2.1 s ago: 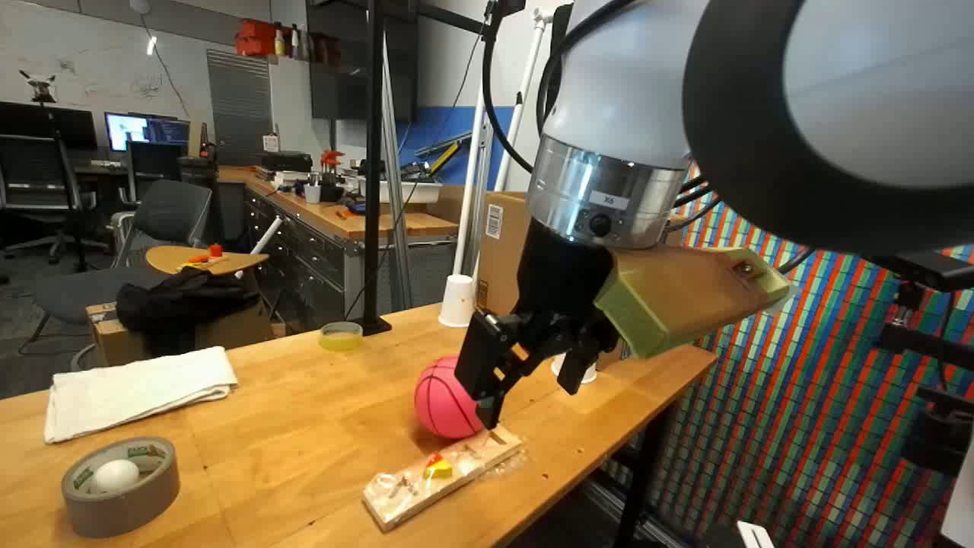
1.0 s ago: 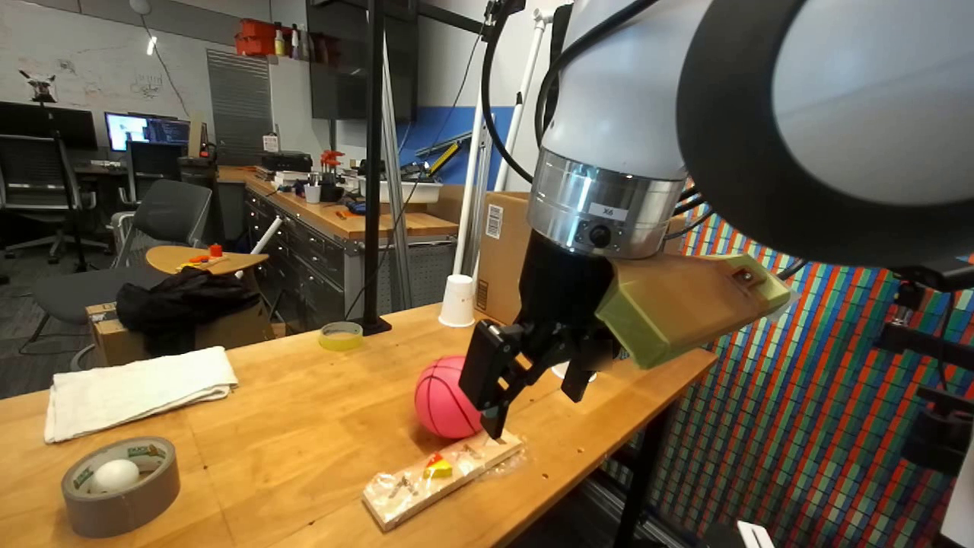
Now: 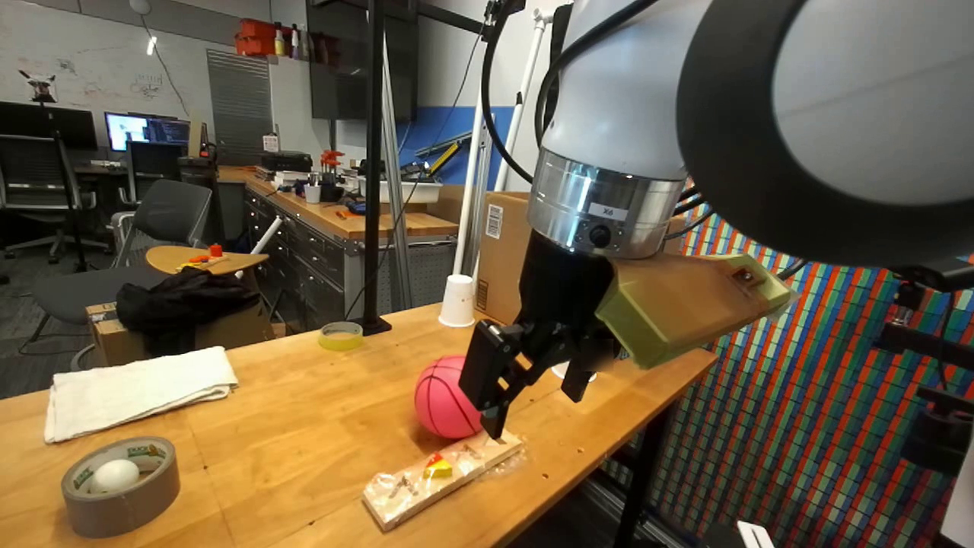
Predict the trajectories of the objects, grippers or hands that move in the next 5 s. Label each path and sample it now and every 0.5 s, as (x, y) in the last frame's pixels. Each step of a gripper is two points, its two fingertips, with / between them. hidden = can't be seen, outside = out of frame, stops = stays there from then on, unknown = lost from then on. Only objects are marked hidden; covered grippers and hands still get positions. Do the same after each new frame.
gripper: (564, 392)/(492, 426) (544, 401)/(462, 437) (472, 467)/(355, 519) (368, 480)/(234, 545) (329, 467)/(206, 530) (317, 454)/(206, 509) (339, 444)/(251, 491) (408, 426)/(339, 465) (449, 430)/(384, 467) (445, 435)/(377, 461) (442, 407)/(377, 426)

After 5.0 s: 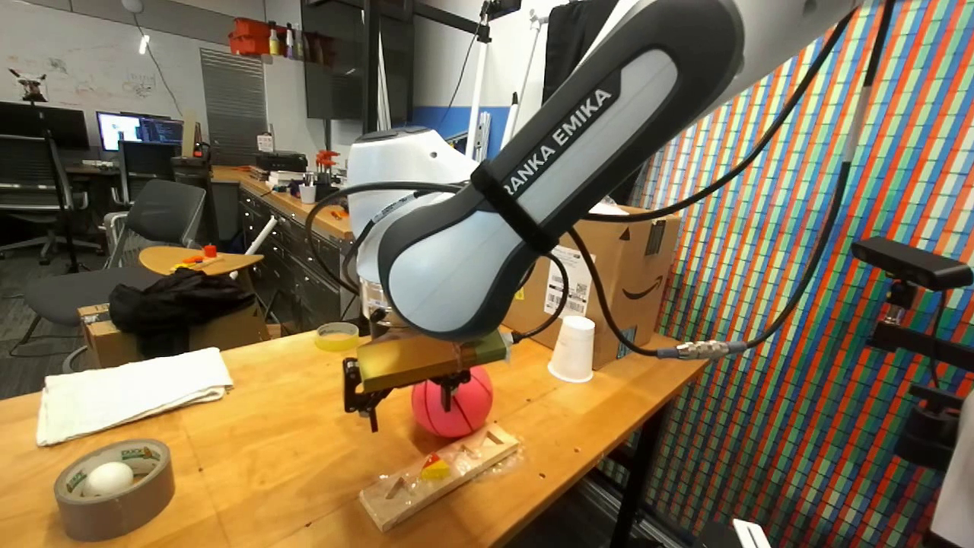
pink toy basketball: (452, 399) (433, 390) (417, 369) (425, 355) (467, 362) (517, 375) (529, 381) (501, 376) (459, 367) (446, 370) (461, 381)
gripper: (442, 407)/(377, 426) (415, 399)/(352, 414) (385, 348)/(329, 370) (353, 324)/(299, 346) (332, 386)/(266, 416) (373, 365)/(304, 386) (424, 373)/(356, 387) (461, 393)/(396, 406) (465, 403)/(400, 411) (448, 404)/(384, 409) (436, 412)/(374, 420)

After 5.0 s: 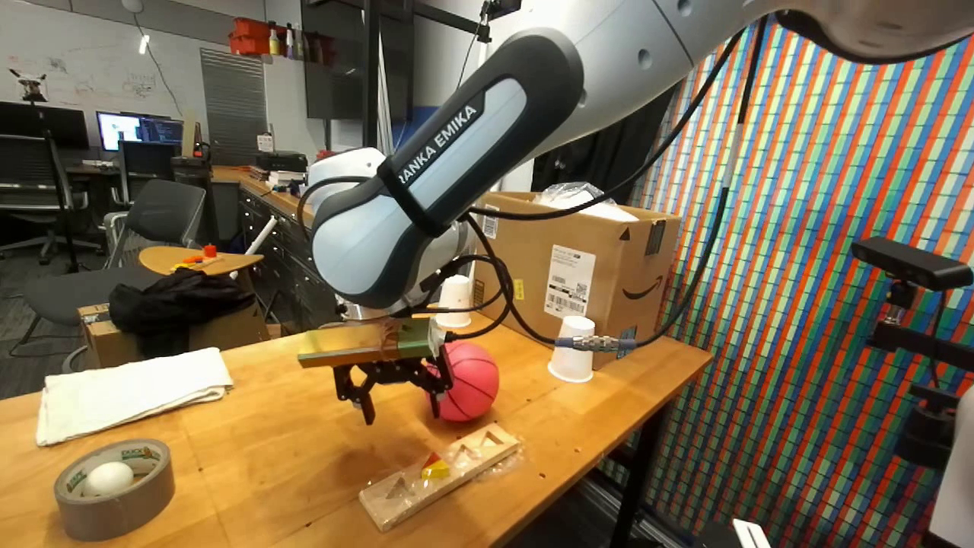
pink toy basketball: (461, 381) (487, 381) (489, 373) (477, 375) (477, 378) (480, 380) (482, 374) (482, 371) (479, 377) (479, 383) (478, 385)
gripper: (436, 412)/(374, 420) (448, 396)/(391, 404) (455, 395)/(397, 405) (460, 396)/(402, 404) (454, 396)/(397, 404) (442, 393)/(388, 400) (432, 376)/(379, 382) (409, 412)/(342, 422) (465, 458)/(389, 473) (476, 425)/(405, 431) (499, 400)/(437, 406)

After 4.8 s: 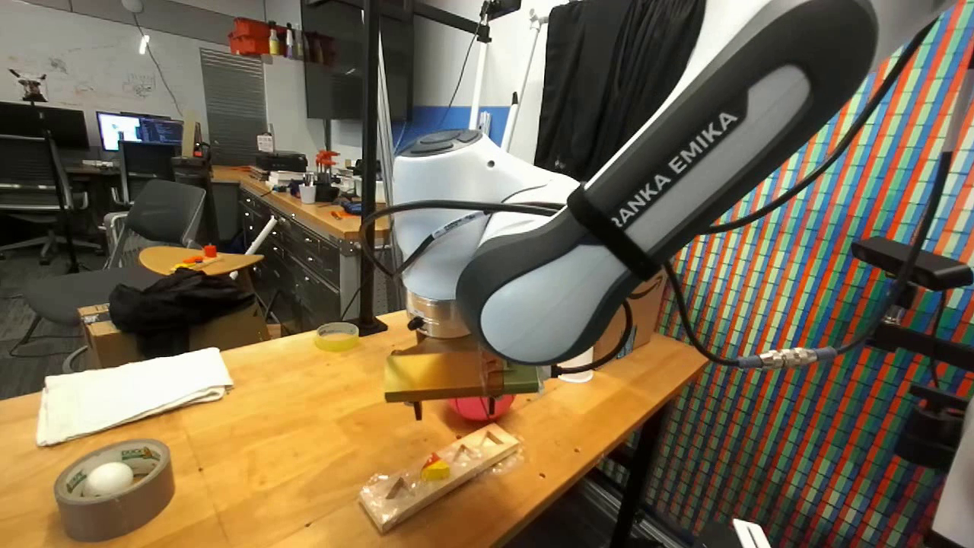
pink toy basketball: (478, 384) (478, 387) (479, 386) (483, 382) (472, 360) (471, 352) (483, 368) (493, 372) (491, 366) (473, 362) (464, 363)
gripper: (487, 408)/(421, 413) (504, 400)/(442, 407) (504, 402)/(442, 409) (480, 386)/(421, 392) (462, 332)/(411, 333) (440, 303)/(392, 300) (386, 343)/(326, 343) (420, 345)/(358, 346) (463, 352)/(403, 351) (493, 363)/(438, 362) (503, 399)/(451, 395)

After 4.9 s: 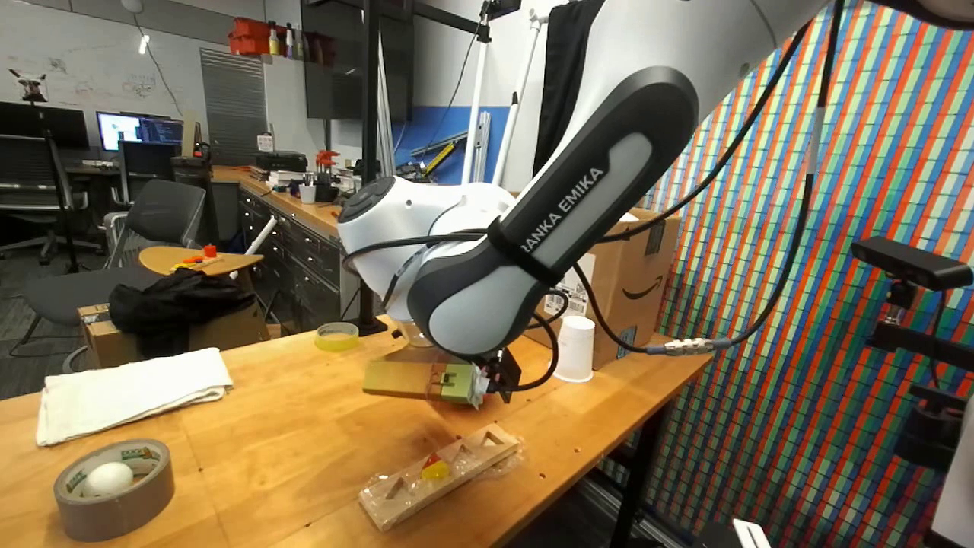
gripper: (506, 394)/(454, 391) (470, 384)/(419, 378) (450, 341)/(401, 339) (445, 330)/(397, 329) (436, 345)/(387, 342) (412, 384)/(358, 376) (434, 370)/(380, 363) (466, 367)/(414, 363) (475, 374)/(427, 370) (479, 371)/(433, 367) (462, 350)/(416, 348)

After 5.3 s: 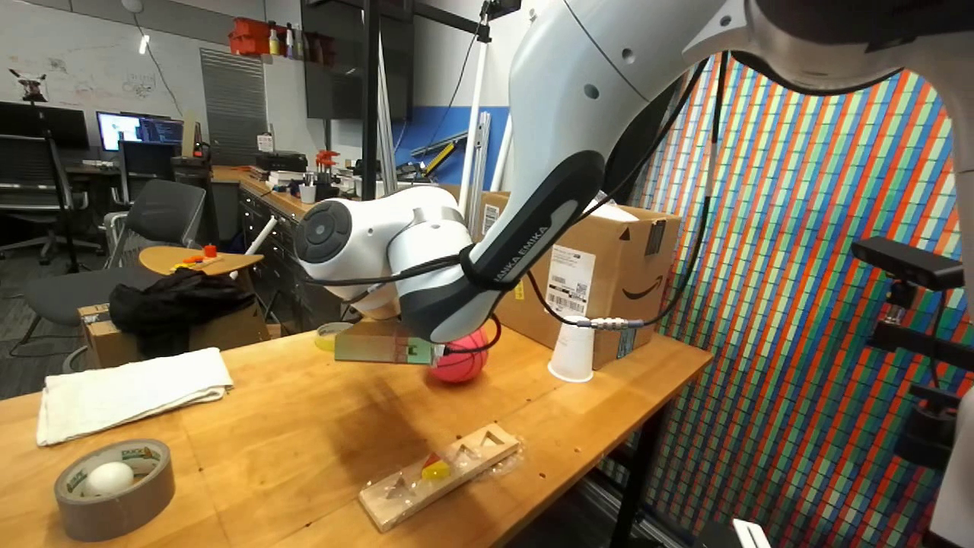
pink toy basketball: (455, 350) (447, 349) (451, 371) (466, 396) (482, 405) (482, 405) (462, 392) (456, 388) (466, 390) (477, 388) (473, 368)
wooden shape puzzle board in plastic wrap: (441, 475) (441, 475) (441, 475) (447, 475) (464, 476) stops
gripper: (441, 322)/(394, 321) (418, 296)/(372, 294) (408, 352)/(356, 350) (442, 364)/(390, 361) (462, 379)/(410, 376) (460, 381)/(407, 378) (437, 371)/(380, 369) (443, 364)/(387, 365) (474, 385)/(420, 388) (485, 376)/(437, 377) (464, 315)/(422, 314)

